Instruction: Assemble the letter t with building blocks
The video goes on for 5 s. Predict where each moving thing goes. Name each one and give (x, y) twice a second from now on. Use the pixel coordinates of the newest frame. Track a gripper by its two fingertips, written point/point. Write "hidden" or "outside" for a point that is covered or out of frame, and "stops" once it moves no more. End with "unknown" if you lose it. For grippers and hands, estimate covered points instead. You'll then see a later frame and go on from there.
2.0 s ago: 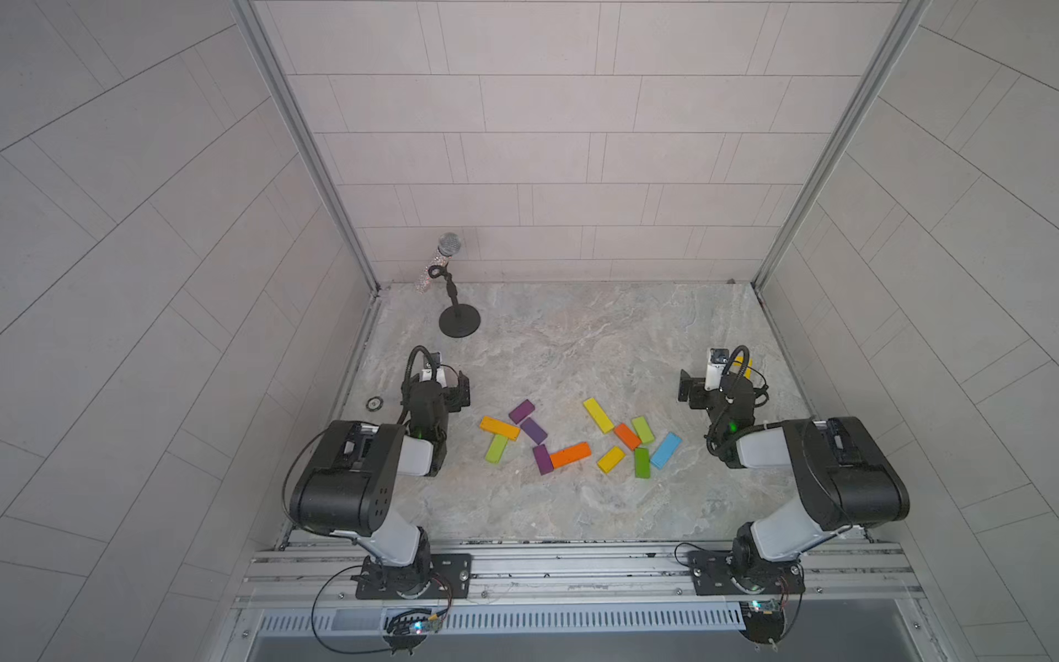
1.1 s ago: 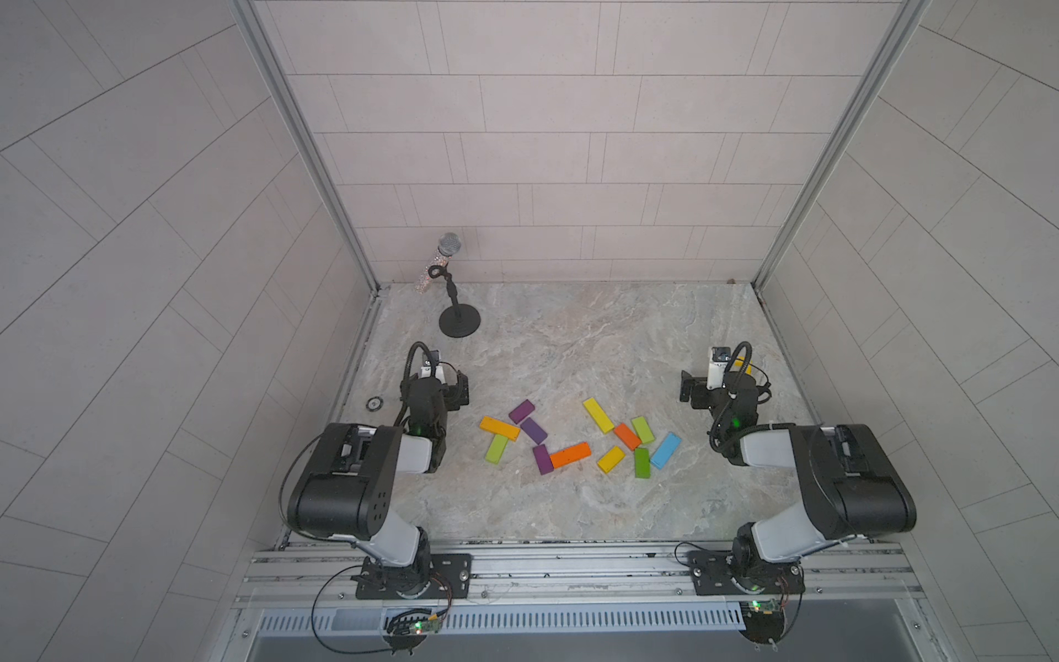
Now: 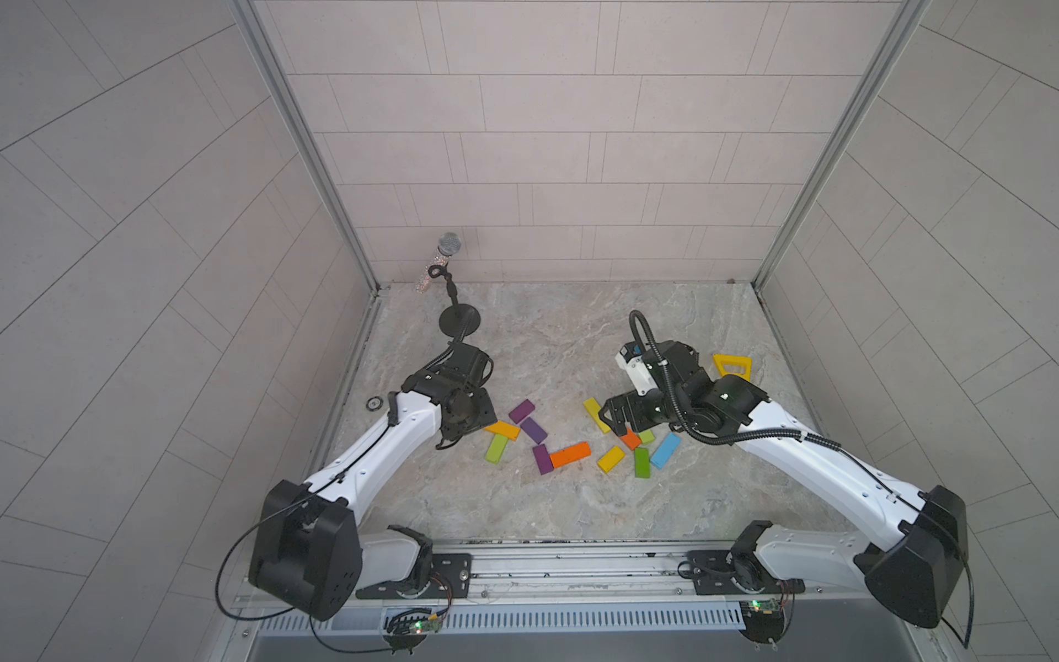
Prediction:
long amber block: (498, 429) (498, 429) (498, 429) (499, 429) (500, 429) (501, 411) (502, 389) (503, 367) stops
left gripper: (477, 434)/(491, 417) (481, 436)/(497, 417) (486, 436)/(502, 417) (490, 435)/(504, 418) (493, 434)/(505, 420) (494, 413)/(507, 403) (494, 387)/(509, 382) (495, 361)/(511, 361) stops
right gripper: (601, 414)/(617, 434) (591, 418)/(610, 437) (586, 421)/(607, 440) (586, 424)/(608, 441) (586, 426)/(609, 443) (586, 418)/(608, 435) (586, 408)/(608, 423) (586, 397)/(607, 412) stops

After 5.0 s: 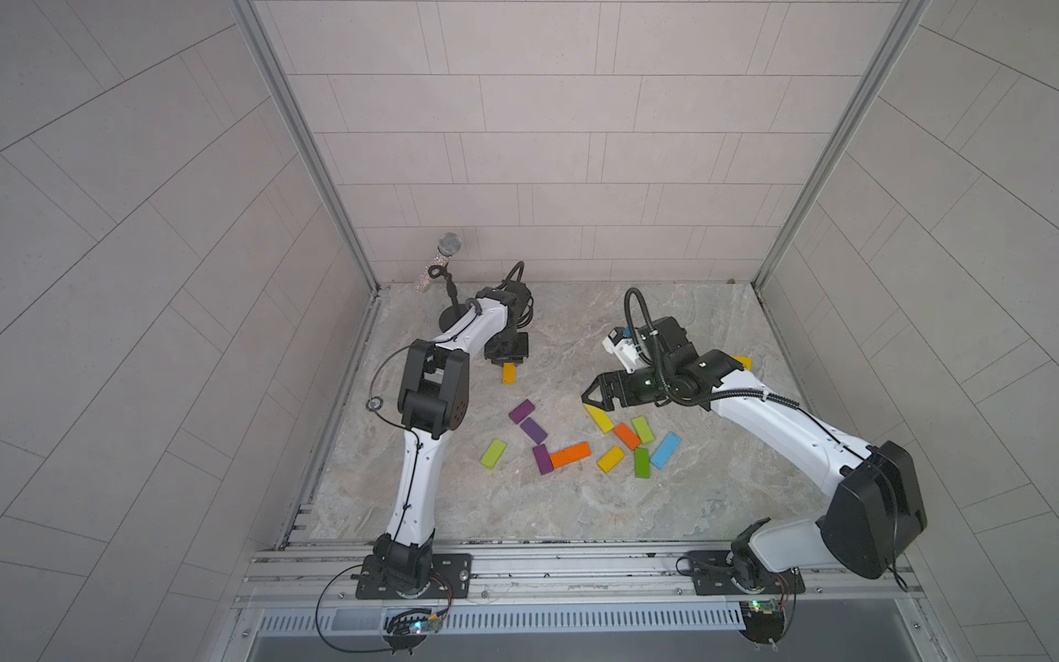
left gripper: (501, 361)/(518, 361) (501, 362)/(518, 362) (501, 365)/(518, 365) (501, 367)/(518, 367) (498, 365)/(516, 365) (493, 362)/(514, 362) (476, 403)/(499, 409) (481, 433)/(501, 445) (482, 445)/(501, 456) stops
right gripper: (582, 396)/(604, 410) (582, 397)/(604, 410) (582, 397)/(604, 410) (581, 397)/(604, 410) (581, 398)/(604, 412) (582, 399)/(605, 413) (592, 411)/(615, 426) (595, 418)/(619, 433) stops

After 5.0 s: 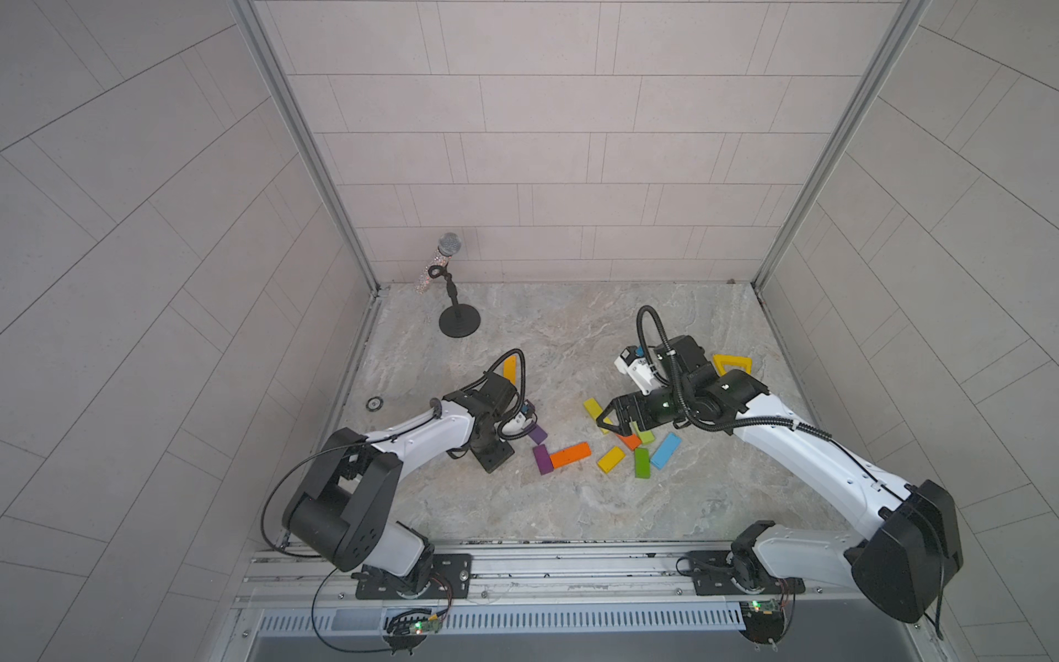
lime green block: hidden hidden hidden (485, 407) (485, 385) (487, 372) stops
left gripper: (487, 450)/(503, 462) (485, 446)/(499, 456) (479, 430)/(490, 443) (477, 401)/(482, 415) (479, 378)/(481, 393) (482, 366)/(483, 381) stops
right gripper: (597, 419)/(620, 434) (596, 417)/(619, 431) (588, 405)/(611, 418) (579, 391)/(602, 405) stops

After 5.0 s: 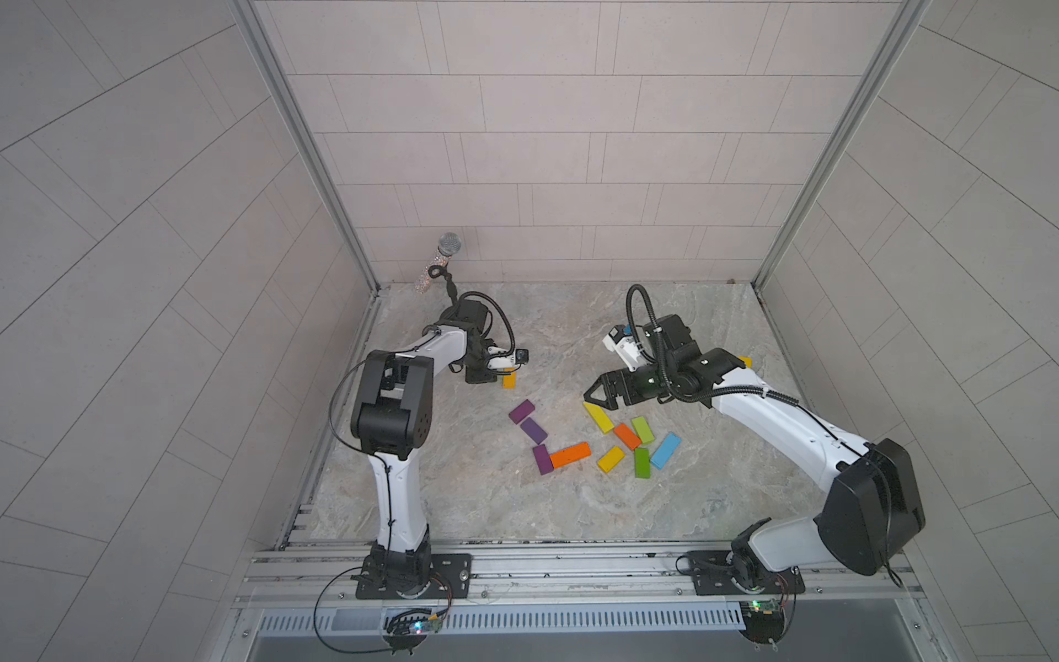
purple block: (521, 410) (521, 410) (521, 410) (521, 410) (521, 410) hidden hidden hidden hidden (523, 387) (525, 379)
left gripper: (485, 364)/(487, 382) (487, 361)/(488, 381) (486, 369)/(494, 388) (500, 400)/(512, 417) (509, 408)/(522, 424) (515, 404)/(528, 420) (515, 404)/(528, 420) (516, 407)/(528, 421) (516, 409)/(526, 422) (516, 386)/(526, 399) (519, 373)/(525, 387)
right gripper: (584, 396)/(607, 409) (584, 396)/(607, 409) (591, 403)/(614, 417) (604, 417)/(628, 432) (608, 424)/(633, 439) (609, 425)/(634, 440) (609, 424)/(634, 439) (609, 424)/(634, 439) (609, 424)/(634, 439) (607, 417)/(631, 430) (605, 409)/(628, 422)

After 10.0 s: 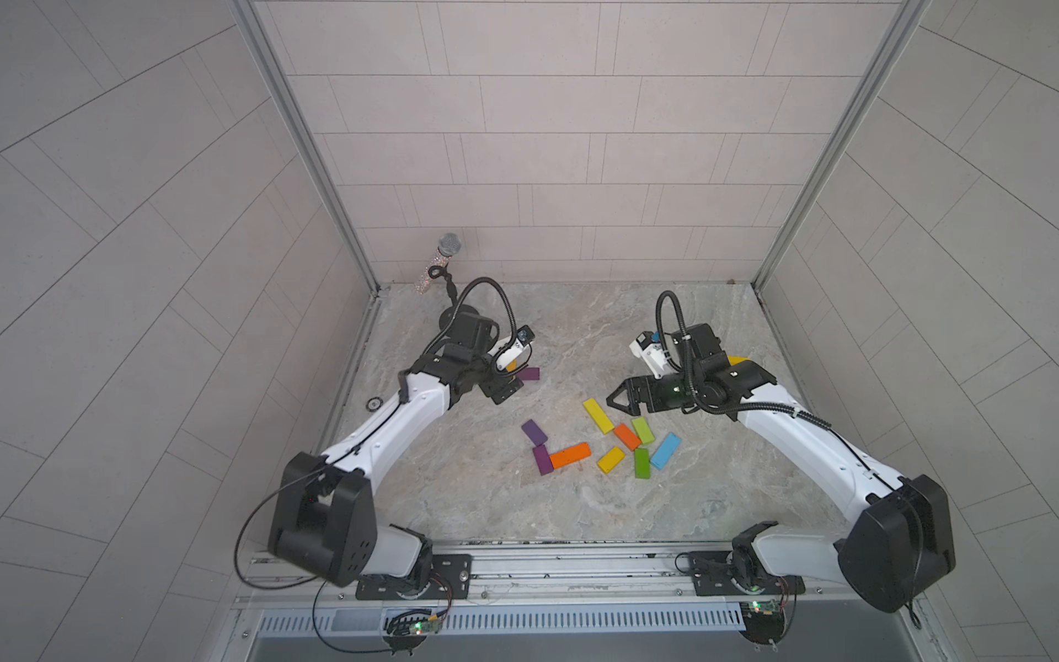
violet block: (534, 432) (534, 432) (534, 432) (534, 432) (534, 432) (534, 432) (531, 433) (526, 435) (508, 421) (507, 411) (506, 409)
left gripper: (500, 379)/(513, 394) (488, 386)/(508, 391) (503, 417)/(521, 407) (521, 432)/(539, 419) (529, 432)/(548, 419) (528, 434)/(544, 422) (525, 436)/(539, 425) (519, 437)/(534, 427) (500, 419)/(516, 414) (500, 408)/(516, 407) (498, 405)/(515, 405)

